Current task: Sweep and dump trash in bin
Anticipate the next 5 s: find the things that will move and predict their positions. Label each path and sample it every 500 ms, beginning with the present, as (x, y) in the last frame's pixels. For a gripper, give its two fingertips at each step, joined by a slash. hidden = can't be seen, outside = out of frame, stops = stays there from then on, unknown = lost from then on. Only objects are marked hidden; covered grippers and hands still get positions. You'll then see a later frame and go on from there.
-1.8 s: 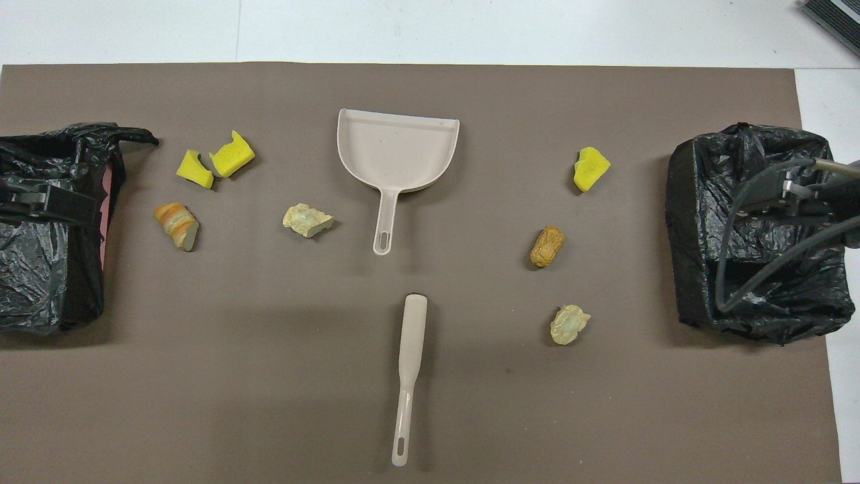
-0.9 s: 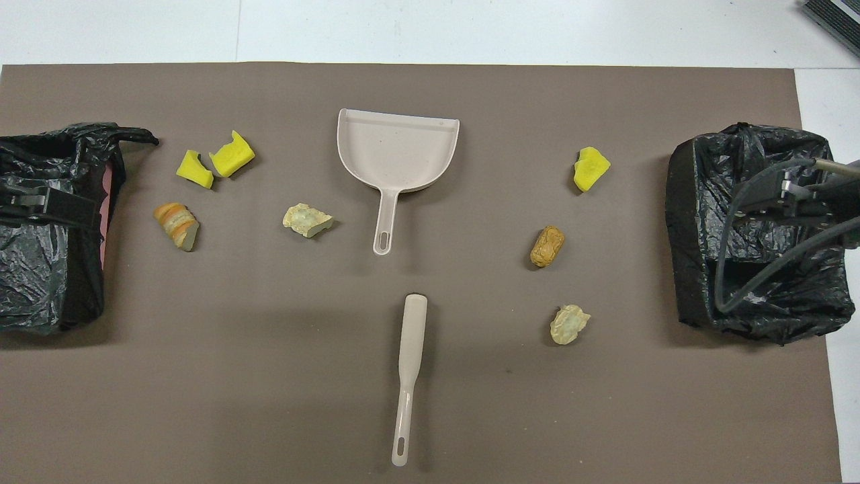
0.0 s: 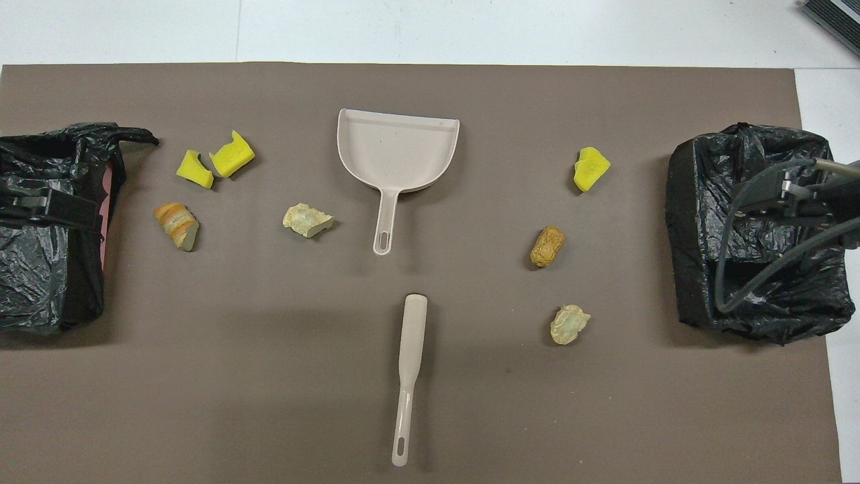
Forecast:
beige dustpan: (396, 159) (396, 159) (396, 159) (396, 159) (396, 159) (396, 159) (396, 159) (396, 159) (395, 159) (401, 134) (418, 139)
beige hand brush: (408, 374) (408, 374) (408, 374) (408, 374) (408, 374) (408, 374) (406, 374) (403, 374) (397, 371) (388, 359) (340, 324)
robot's left gripper: (93, 223)/(18, 220) (150, 244)/(82, 239) (273, 271)/(212, 263) (362, 353)/(306, 340) (434, 423)/(383, 411) (417, 417)/(396, 413) (407, 409)/(393, 407) (404, 411)/(390, 409) (398, 411)/(384, 409) (391, 409)/(377, 408) (350, 379)/(336, 379)
robot's right gripper: (810, 239)/(733, 216) (807, 239)/(730, 217) (770, 220)/(695, 202) (632, 190)/(568, 176) (510, 190)/(454, 177) (443, 205)/(392, 197) (421, 211)/(373, 207) (411, 211)/(366, 209) (400, 208)/(384, 207) (410, 185)/(393, 185) (445, 188)/(429, 194)

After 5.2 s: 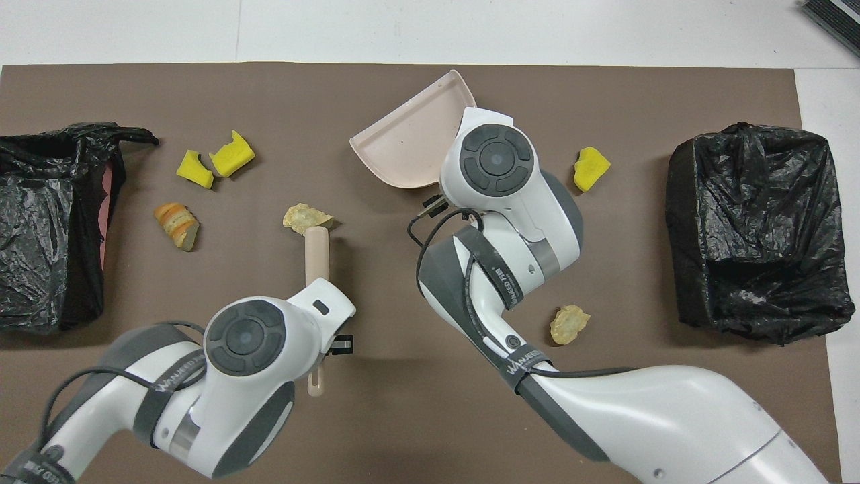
beige dustpan: (426, 142) (436, 185) (427, 226) (423, 242) (421, 246) stops
beige hand brush: (317, 307) (244, 252) (145, 230) (185, 220) (283, 237) (293, 229) (268, 221) (335, 256) (357, 263) (298, 226) (264, 195)
small yellow sponge piece: (195, 169) (195, 169) (195, 169) (223, 172) (326, 186) (345, 190) (348, 190) (364, 191) (374, 191) (347, 192) (345, 194)
large yellow sponge piece: (232, 155) (232, 155) (232, 155) (245, 155) (299, 144) (308, 142) (309, 144) (316, 149) stops
striped croissant piece: (177, 226) (177, 226) (177, 226) (198, 227) (293, 241) (322, 242) (326, 242) (370, 248) (415, 265) stops
pale bread chunk: (308, 219) (308, 219) (308, 219) (310, 220) (334, 225) (353, 222) (357, 221) (382, 217) (414, 225) stops
robot's left gripper: (325, 347)/(310, 348) (255, 293)/(239, 296) (153, 269)/(137, 271) (180, 259)/(166, 258) (282, 277)/(269, 274) (282, 262)/(267, 261) (264, 261)/(251, 261) (340, 301)/(327, 299) (353, 307)/(340, 305) (294, 276)/(280, 274) (249, 225)/(236, 224)
robot's right gripper: (465, 187)/(450, 196) (497, 204)/(489, 219) (489, 223)/(487, 240) (484, 236)/(483, 253) (482, 238)/(481, 255) stops

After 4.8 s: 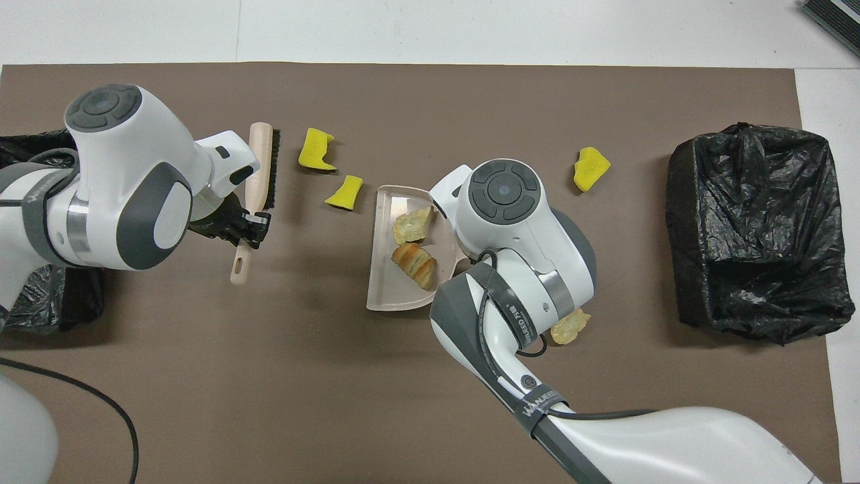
beige dustpan: (418, 249) (418, 249) (418, 249) (419, 250) (419, 250) (419, 250) (419, 250) (419, 250) (427, 245) (457, 220) (548, 206)
beige hand brush: (255, 196) (284, 193) (319, 239) (356, 285) (323, 257) (295, 225) (316, 231) (313, 280) (291, 250) (273, 250) (332, 320)
small yellow sponge piece: (345, 194) (345, 194) (363, 213) (391, 242) (386, 246) (379, 245) (379, 245) (379, 245) (385, 240) (413, 215) (498, 202)
large yellow sponge piece: (316, 149) (328, 153) (352, 179) (358, 193) (357, 193) (356, 183) (363, 180) (390, 205) (398, 204) (429, 175) (517, 156)
striped croissant piece: (415, 265) (415, 265) (415, 265) (422, 270) (420, 272) (418, 273) (418, 273) (418, 273) (424, 269) (453, 247) (540, 238)
pale bread chunk: (414, 225) (414, 225) (414, 225) (420, 228) (419, 229) (418, 230) (418, 230) (419, 230) (425, 225) (455, 201) (546, 187)
robot's left gripper: (254, 240)/(240, 239) (269, 230)/(257, 225) (304, 278)/(292, 271) (341, 332)/(328, 326) (319, 314)/(305, 309) (271, 260)/(257, 257) (304, 274)/(291, 269) (294, 325)/(281, 318) (277, 292)/(263, 287) (264, 288)/(249, 287) (339, 365)/(325, 364)
robot's right gripper: (478, 243)/(477, 260) (478, 243)/(477, 260) (478, 243)/(477, 260) (479, 244)/(478, 260) (481, 243)/(480, 260) (481, 243)/(480, 260) (481, 243)/(480, 260) (482, 243)/(480, 260) (485, 241)/(484, 258) (519, 220)/(517, 237) (621, 209)/(619, 229)

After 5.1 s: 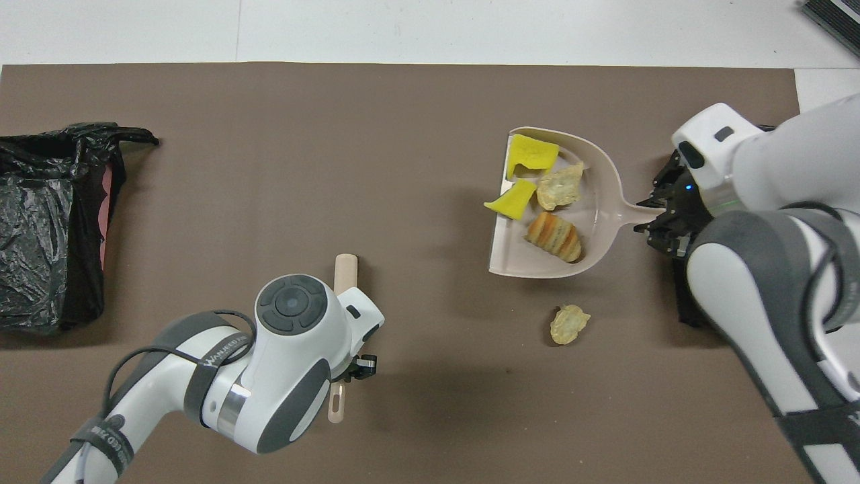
beige dustpan: (563, 204) (696, 198) (796, 220) (845, 241) (852, 238) (843, 224) (841, 223) (841, 216) (847, 204) (775, 175) (651, 149)
beige hand brush: (343, 332) (356, 362) stops
small yellow sponge piece: (512, 200) (642, 197) (742, 218) (786, 240) (781, 238) (736, 230) (730, 230) (729, 230) (734, 230) (735, 230) hidden
large yellow sponge piece: (531, 153) (661, 144) (762, 165) (806, 188) (805, 188) (759, 176) (752, 176) (749, 178) (753, 188) hidden hidden
striped croissant piece: (554, 237) (677, 233) (777, 254) (823, 273) (818, 270) (741, 289) (727, 285) (727, 285) (727, 285) (727, 285) hidden
pale bread chunk: (560, 186) (688, 181) (790, 203) (834, 224) (830, 222) (772, 212) (765, 211) (763, 210) (773, 223) (774, 225) hidden
robot's left gripper: (347, 374)/(332, 373) (366, 403)/(348, 404) (339, 325)/(287, 333) (228, 253)/(172, 254) (113, 245)/(52, 245) (54, 240)/outside stops
robot's right gripper: (641, 208)/(639, 227) (776, 209)/(773, 229) outside outside outside outside outside outside outside outside (721, 188)/(704, 205)

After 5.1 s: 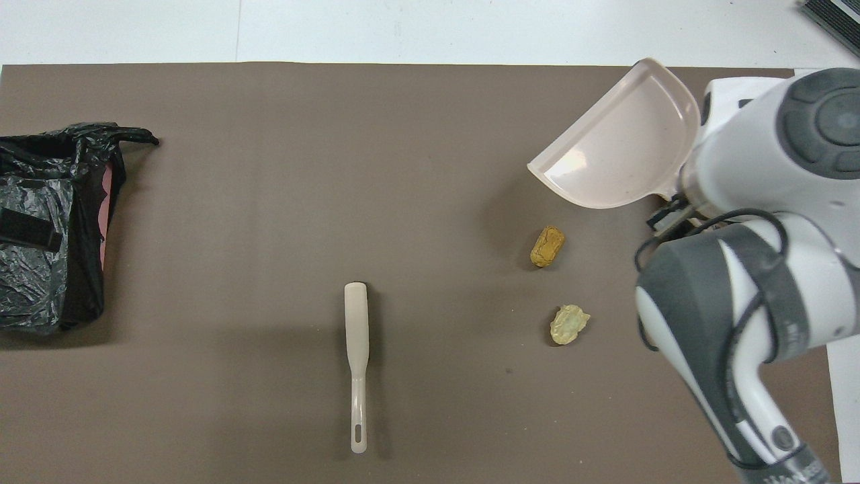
beige dustpan: (630, 145) (494, 144) (421, 160) (379, 169) (363, 168) (363, 174) stops
robot's left gripper: (50, 242)/outside (50, 242)/outside (50, 242)/outside (50, 242)/outside (50, 242)/outside (50, 242)/outside (50, 242)/outside (50, 242)/outside (64, 237)/outside (192, 205)/(126, 202) (327, 194)/(274, 191)
robot's right gripper: (692, 193)/(674, 208) (523, 196)/(503, 200) (427, 213)/(408, 214) (382, 218)/(364, 218) (371, 218)/(354, 219) (371, 222)/(354, 222) (374, 224)/(355, 224) (384, 208)/(348, 206) (387, 270)/(328, 265) (399, 388)/(342, 391) (394, 423)/(342, 429)

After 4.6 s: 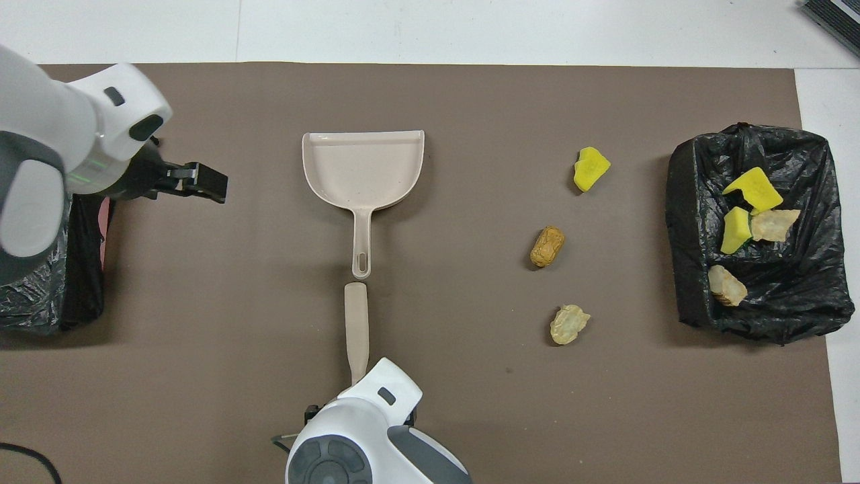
beige dustpan: (363, 177) (363, 177) (363, 177) (364, 177) (351, 169) (300, 149) (248, 152) (223, 164) (264, 202) (335, 239) (368, 251)
beige hand brush: (357, 362) (357, 362) (357, 362) (357, 362) (357, 362) (356, 362) (366, 351) (382, 334) (483, 283) (573, 249) (607, 243)
robot's left gripper: (223, 193)/(160, 190) (351, 208)/(299, 204) (377, 238)/(328, 235) (369, 247)/(344, 245) (355, 240)/(338, 239) (267, 216)/(250, 214) (184, 221)/(169, 214) (148, 235)/(137, 223) (172, 256)/(165, 241) (276, 272)/(273, 255) (285, 276)/(282, 260)
robot's right gripper: (395, 402)/(339, 406) (394, 424)/(343, 430) (387, 420)/(339, 426) (386, 408)/(345, 414) (383, 406)/(346, 413) (371, 407)/(357, 410) (375, 398)/(361, 400) (417, 353)/(402, 353) (516, 298)/(501, 296) (586, 283)/(571, 281) (609, 283)/(594, 281)

